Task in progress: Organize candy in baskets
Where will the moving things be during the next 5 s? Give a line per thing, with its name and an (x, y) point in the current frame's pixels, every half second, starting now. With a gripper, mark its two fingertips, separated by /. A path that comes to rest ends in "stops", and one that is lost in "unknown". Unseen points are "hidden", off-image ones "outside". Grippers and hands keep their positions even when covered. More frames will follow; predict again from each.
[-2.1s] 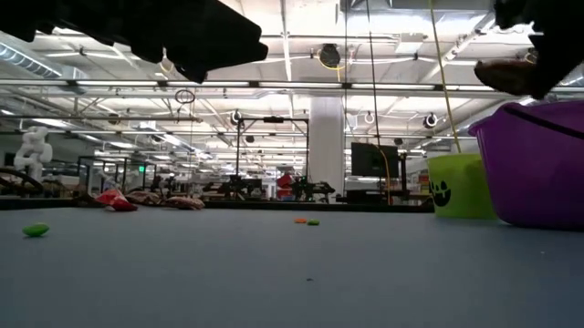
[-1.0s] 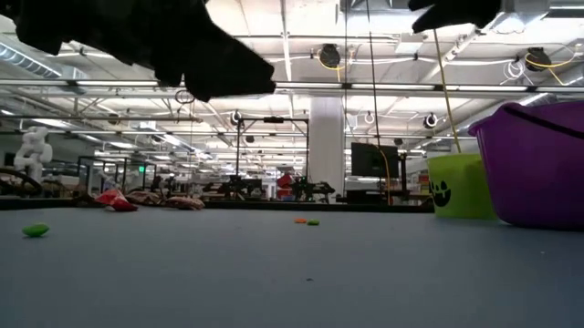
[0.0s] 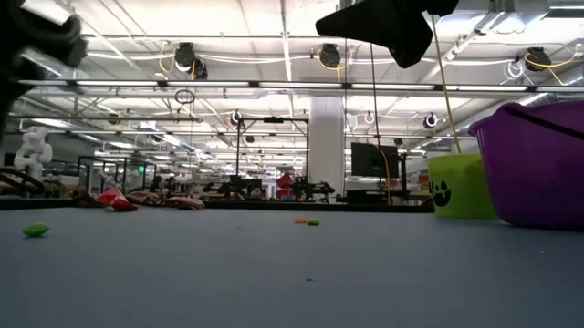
orange candy packet: hidden hidden hidden hidden (149, 9) (243, 2) (264, 8) (269, 7) hidden hidden hidden
robot's left gripper: outside outside outside (2, 159)/outside outside outside outside outside outside (197, 9)/outside (200, 7)/outside
robot's right gripper: outside/(319, 25) outside/(319, 29) outside/(321, 37) outside/(322, 38) (303, 7)/(307, 49) outside/(279, 40) outside/(272, 20) (269, 0)/(270, 9) outside outside outside

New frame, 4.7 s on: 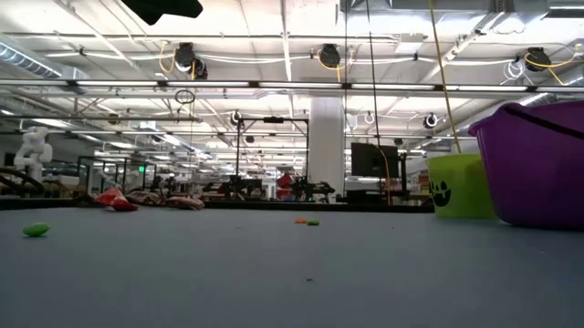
robot's left gripper: (198, 8)/outside (200, 8)/outside (201, 8)/outside (201, 8)/outside (204, 9)/outside (195, 13)/outside outside outside outside outside outside

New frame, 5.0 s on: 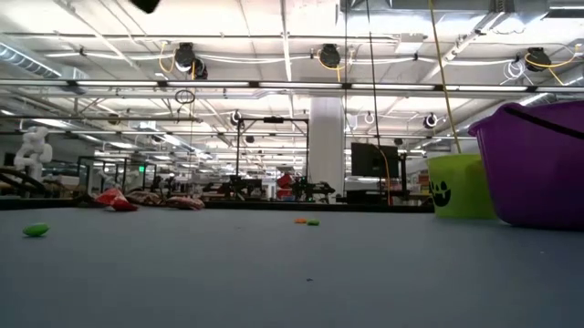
orange candy packet: hidden hidden hidden (376, 54) (377, 61) (380, 55) (389, 18) (414, 9) (433, 54) (448, 108) (460, 142)
robot's left gripper: outside outside (333, 14)/(333, 13) (368, 45)/(369, 45) (370, 48)/(370, 48) (371, 45)/(372, 44) (346, 3)/outside (320, 1)/outside (327, 16)/outside (321, 34)/(324, 21) (322, 32)/(324, 17)
robot's right gripper: outside outside outside/(473, 46) (415, 35)/(412, 88) (385, 55)/(387, 81) (386, 68)/(386, 70) (388, 25)/(388, 26) outside (448, 69)/(448, 70) (454, 114)/(454, 114) (466, 143)/(469, 143)

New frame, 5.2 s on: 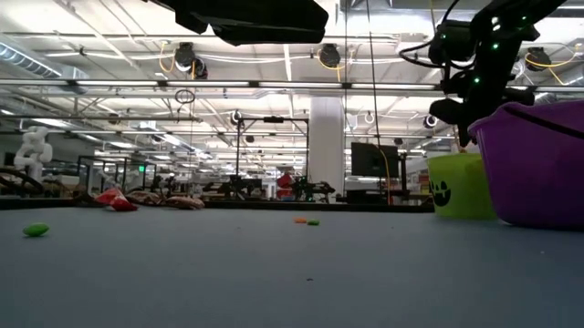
orange candy packet: hidden hidden hidden hidden hidden hidden (203, 18) (220, 22) (216, 17) (231, 20) (303, 34)
robot's left gripper: (322, 32)/(324, 17) outside outside outside outside (64, 134)/(54, 132) (205, 17)/(201, 9) (246, 8)/outside (246, 3)/outside (242, 15)/outside (245, 40)/(231, 15)
robot's right gripper: (464, 146)/(474, 144) (426, 95)/(434, 102) (411, 73)/(414, 86) (413, 76)/(415, 88) (412, 74)/(414, 86) (375, 35)/(372, 54) outside/(293, 16) outside/(231, 6) outside outside (292, 15)/(292, 20)

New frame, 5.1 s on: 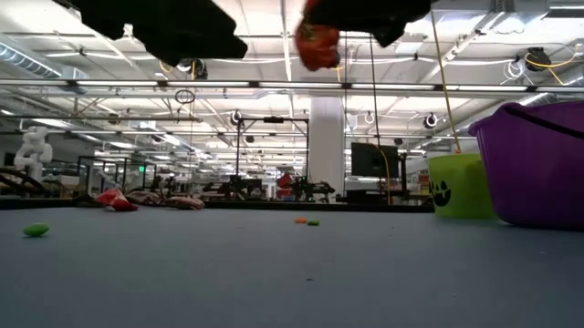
orange candy packet: (318, 37) (404, 72) (447, 109) (465, 130) hidden hidden hidden hidden hidden hidden hidden
robot's left gripper: (243, 45)/(229, 22) (253, 60)/(245, 41) (254, 62)/(247, 43) (254, 62)/(247, 43) (254, 61)/(247, 43) (254, 61)/(247, 42) (163, 43)/(104, 3) outside outside outside outside
robot's right gripper: (311, 18)/(310, 23) (395, 67)/(397, 67) (441, 109)/(444, 106) (461, 128)/(464, 126) (463, 142)/(474, 133) (417, 131)/(427, 127) (379, 61)/(381, 70) (383, 71)/(384, 80) stops

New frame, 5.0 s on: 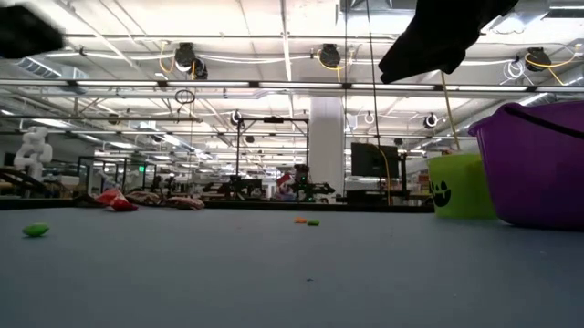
orange candy packet: hidden hidden hidden (249, 26) (252, 26) (292, 28) (382, 53) (446, 100) (469, 124) (474, 144) (475, 151)
robot's left gripper: outside outside outside outside outside outside (232, 55)/(216, 38) (234, 58)/(220, 40) (234, 58)/(220, 41) (238, 58)/(225, 42) (240, 61)/(228, 44)
robot's right gripper: (382, 70)/(384, 80) (329, 52)/(329, 71) outside/(256, 39) outside/(243, 23) (244, 4)/(243, 13) (268, 13)/(267, 20) (373, 60)/(375, 61) (444, 109)/(448, 108) (471, 134)/(475, 133) (472, 149)/(484, 145) (412, 117)/(424, 119)

